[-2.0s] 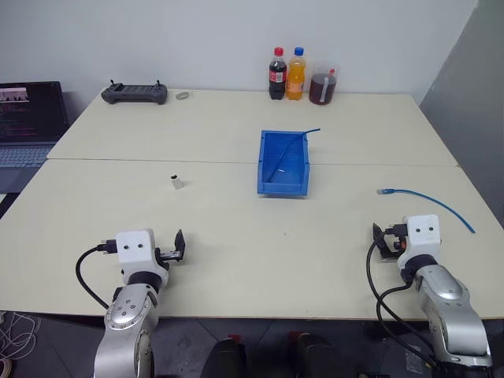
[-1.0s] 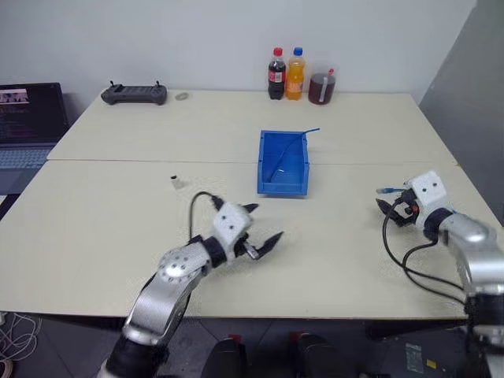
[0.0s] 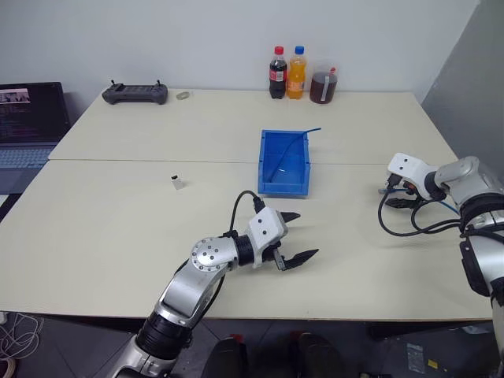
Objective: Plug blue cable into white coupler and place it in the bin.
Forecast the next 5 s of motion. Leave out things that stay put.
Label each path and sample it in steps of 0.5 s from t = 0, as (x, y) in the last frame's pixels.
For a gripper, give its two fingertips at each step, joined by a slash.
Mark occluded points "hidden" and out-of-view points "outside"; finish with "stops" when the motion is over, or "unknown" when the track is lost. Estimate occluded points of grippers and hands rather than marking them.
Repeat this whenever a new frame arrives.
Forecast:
blue ethernet cable: (429, 201) (429, 201) (429, 201) (429, 201) (429, 201) (429, 201) (429, 201) (429, 201) (423, 196) (416, 190) (388, 191)
left gripper: (301, 215)/(319, 250) (297, 214)/(317, 248) (295, 215)/(313, 248) (295, 213)/(317, 244) (299, 218)/(321, 251) (303, 222)/(325, 256) (303, 223)/(324, 258) (304, 222)/(325, 256) (301, 224)/(322, 257) (299, 224)/(320, 258) (283, 227)/(304, 259)
right gripper: (385, 202)/(393, 184) (383, 205)/(389, 190) (387, 198)/(390, 191) (388, 183)/(406, 172) (406, 197)/(424, 186) (421, 208)/(439, 198) (430, 198)/(447, 191) (432, 206)/(446, 198) (434, 207)/(439, 202) (434, 204)/(436, 201) (407, 208)/(409, 205)

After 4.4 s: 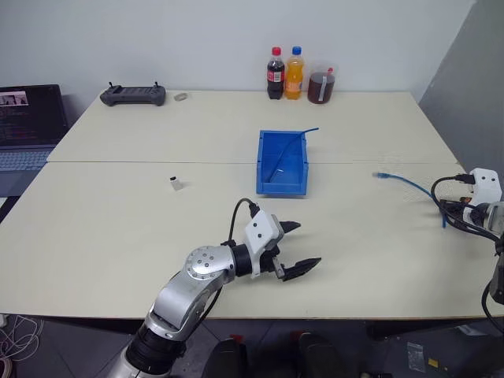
blue ethernet cable: (420, 190) (400, 189) (339, 200) (277, 210) (241, 220) (243, 226) (243, 226) (243, 226) (261, 213) (301, 175) (334, 170)
left gripper: (301, 224)/(322, 258) (291, 223)/(311, 256) (250, 244)/(277, 269) (210, 266)/(244, 283) (183, 277)/(222, 288) (168, 247)/(207, 259) (185, 232)/(208, 251) (197, 233)/(206, 244) (216, 228)/(219, 232) (253, 214)/(256, 216) (278, 218)/(280, 221)
right gripper: (438, 204)/(439, 201) (419, 206)/(421, 203) (361, 213)/(362, 210) (302, 219)/(304, 216) (268, 229)/(273, 223) (280, 237)/(291, 220) (289, 244)/(298, 219) (294, 245)/(304, 219) (298, 237)/(310, 213) (294, 224)/(305, 211) (282, 204)/(286, 200)

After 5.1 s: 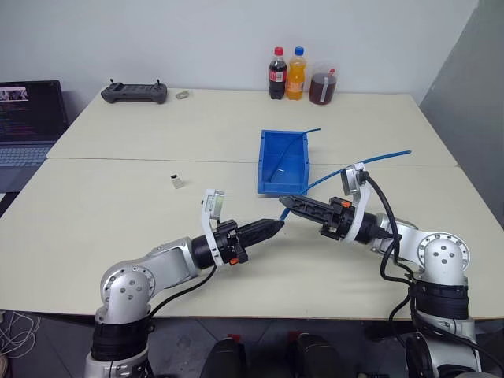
blue ethernet cable: (340, 172) (344, 183) (344, 187) (342, 187) (344, 184) (347, 180) (348, 176) (350, 175) (349, 173) (336, 169) (312, 178)
small white coupler: (176, 182) (176, 182) (176, 182) (176, 182) (176, 182) (176, 182) (176, 182) (178, 180) (189, 185) (233, 220) (266, 244)
left gripper: (282, 220)/(284, 223) (284, 225)/(287, 228) (285, 225)/(287, 228) (278, 227)/(284, 232) (251, 233)/(265, 244) (167, 211)/(201, 212) (156, 183)/(189, 182) (167, 179)/(187, 178) (182, 186)/(194, 186) (228, 219)/(237, 225) (263, 240)/(268, 251)
right gripper: (280, 200)/(282, 197) (274, 215)/(278, 213) (280, 217)/(282, 216) (280, 218)/(282, 216) (285, 213)/(288, 211) (289, 206)/(291, 204) (290, 201)/(292, 200) (291, 199)/(294, 198) (290, 200)/(293, 198) (277, 209)/(279, 205) (259, 226)/(261, 219)

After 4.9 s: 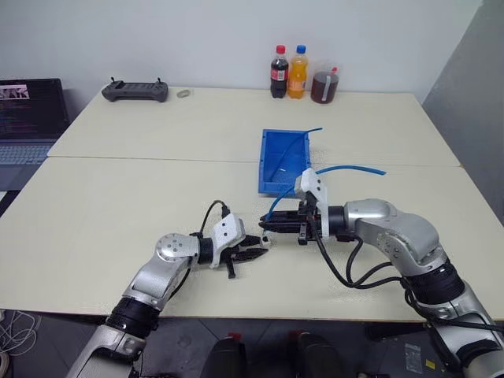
blue ethernet cable: (313, 176) (311, 185) (310, 195) (307, 196) (304, 197) (303, 197) (304, 196) (303, 196) (300, 197) (298, 197) (295, 200)
small white coupler: (265, 243) (266, 246) (267, 249) (264, 250) (262, 251) (261, 251) stops
left gripper: (263, 239)/(268, 250) (264, 243)/(269, 254) (265, 246)/(269, 258) (263, 247)/(267, 259) (261, 248)/(265, 260) (260, 248)/(264, 260) stops
right gripper: (258, 224)/(261, 218) (261, 231)/(263, 224) (264, 238)/(266, 231) (261, 239)/(263, 232) (258, 240)/(260, 233) (257, 240)/(259, 234) (260, 242)/(261, 235) (259, 242)/(260, 236) (256, 243)/(258, 236) (254, 243)/(255, 236) (251, 243)/(253, 236)

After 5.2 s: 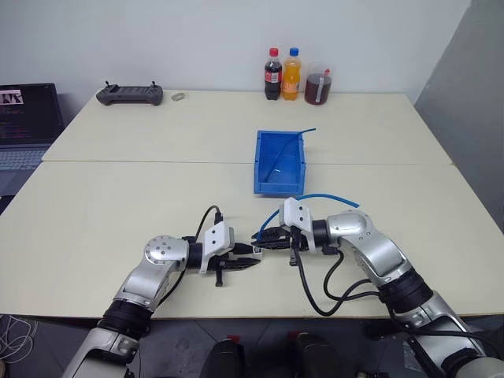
blue ethernet cable: (295, 201) (298, 199) (298, 199) (298, 200) (298, 202) (306, 191) (303, 202) (299, 203) (298, 204) (301, 203) (299, 213)
right gripper: (250, 243)/(252, 236) (255, 244)/(257, 237) (255, 243)/(256, 236) (254, 243)/(256, 237) (254, 243)/(255, 237) (255, 232)/(257, 226) (256, 241)/(257, 235) (252, 244)/(254, 238) (250, 245)/(252, 239) (254, 245)/(256, 239) (250, 250)/(251, 243)

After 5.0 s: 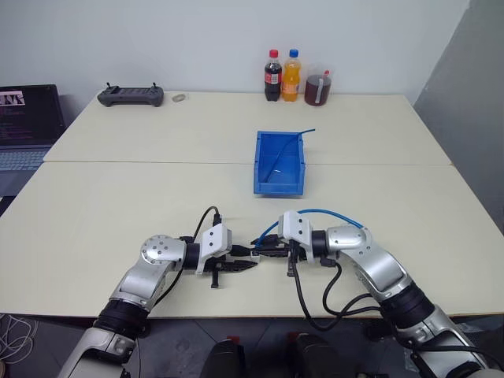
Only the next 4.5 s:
blue ethernet cable: (299, 213) (291, 211) (290, 213) (287, 213) (283, 213) (280, 213) (296, 181) (316, 140) (324, 118) (310, 129)
small white coupler: (255, 256) (251, 258) (250, 258) (250, 259) (249, 260) (248, 261) (260, 227) (275, 184) (283, 162) (279, 180)
left gripper: (254, 252)/(257, 264) (250, 253)/(254, 265) (249, 254)/(254, 265) (248, 254)/(253, 266) (247, 256)/(252, 267) (246, 257)/(251, 269) (237, 233)/(251, 246) (226, 204)/(251, 217) (223, 185)/(255, 199) (232, 182)/(262, 197)
right gripper: (250, 250)/(251, 243) (246, 252)/(245, 244) (246, 253)/(244, 245) (244, 254)/(243, 246) (244, 255)/(243, 248) (243, 257)/(242, 250) (258, 219)/(258, 213) (276, 172)/(277, 168) (288, 142)/(290, 138) (287, 135)/(288, 130)

